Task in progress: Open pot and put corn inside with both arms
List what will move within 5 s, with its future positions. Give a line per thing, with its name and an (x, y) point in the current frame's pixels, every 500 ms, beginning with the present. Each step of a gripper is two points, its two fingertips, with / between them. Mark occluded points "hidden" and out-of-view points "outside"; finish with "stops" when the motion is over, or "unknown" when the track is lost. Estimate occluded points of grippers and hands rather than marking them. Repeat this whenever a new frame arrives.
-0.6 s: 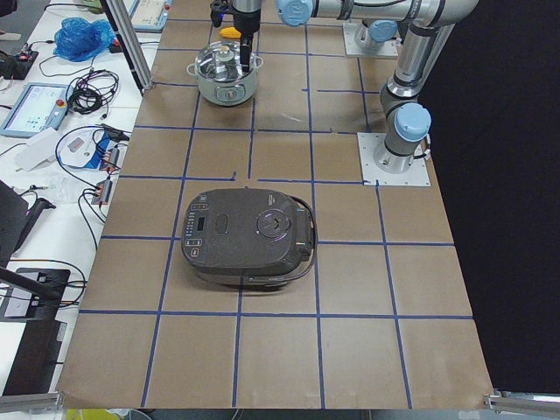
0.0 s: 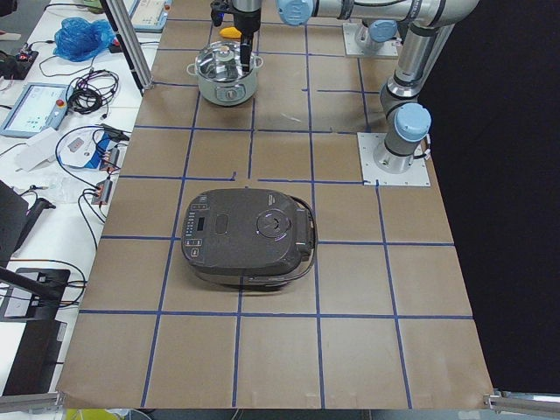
glass pot lid: (224, 60) (224, 60) (224, 60) (224, 60) (224, 60) (225, 59) (227, 55) (229, 52) (225, 61) (221, 70) (222, 102)
yellow corn cob: (234, 32) (234, 32) (234, 32) (234, 32) (234, 32) (233, 30) (231, 26) (228, 22) (225, 20) (221, 18) hidden
right gripper: (246, 72)/(246, 63) (238, 64)/(238, 55) (231, 57)/(231, 48) (227, 58)/(227, 51) (223, 60)/(223, 54) (222, 57)/(222, 52) (224, 51)/(224, 46) (226, 44)/(226, 40) (221, 53)/(221, 48) (215, 62)/(215, 57) (216, 96)/(216, 90)
left gripper: (242, 33)/(242, 26) (237, 31)/(237, 24) (232, 28)/(232, 21) (232, 31)/(232, 25) (232, 34)/(232, 29) (231, 34)/(231, 28) (229, 29)/(229, 24) (227, 25)/(227, 19) (223, 22)/(223, 17) (220, 20)/(220, 15) (222, 37)/(221, 33)

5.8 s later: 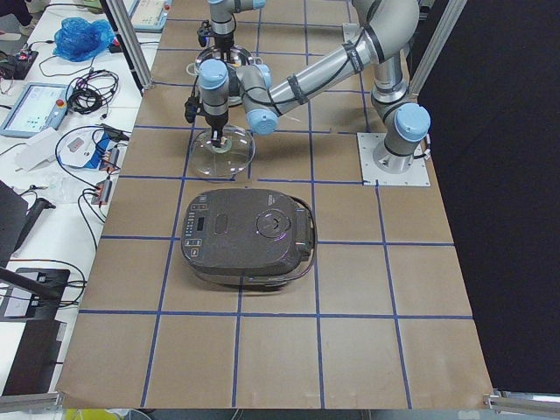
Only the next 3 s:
right gripper: (216, 147)/(217, 142) (214, 150)/(215, 143) (219, 139)/(220, 131) (238, 98)/(238, 88) (243, 87)/(243, 77) (247, 79)/(247, 70) (250, 71)/(250, 63)
left gripper: (227, 64)/(223, 60) (227, 63)/(224, 59) (228, 61)/(225, 57) (231, 59)/(229, 53) (235, 53)/(234, 46) (240, 46)/(240, 40) (245, 40)/(245, 33)

